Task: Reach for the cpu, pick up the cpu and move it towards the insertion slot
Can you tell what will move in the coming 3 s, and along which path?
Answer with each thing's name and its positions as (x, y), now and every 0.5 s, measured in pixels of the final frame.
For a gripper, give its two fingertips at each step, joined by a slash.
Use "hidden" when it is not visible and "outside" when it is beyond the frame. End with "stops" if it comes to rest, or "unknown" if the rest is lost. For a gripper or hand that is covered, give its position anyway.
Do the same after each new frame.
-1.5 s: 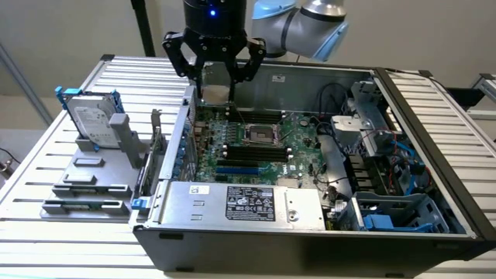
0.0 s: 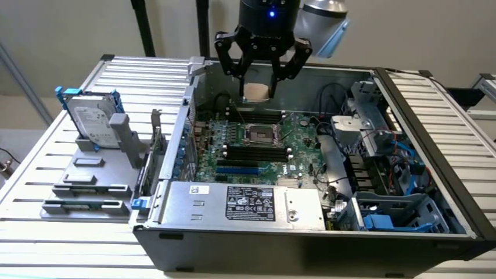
square silver cpu: (256, 93) (258, 86) (259, 81) (261, 77) stops
gripper: (269, 95)/(242, 93) (270, 88)/(245, 87) (271, 83)/(246, 81) (272, 80)/(248, 79) stops

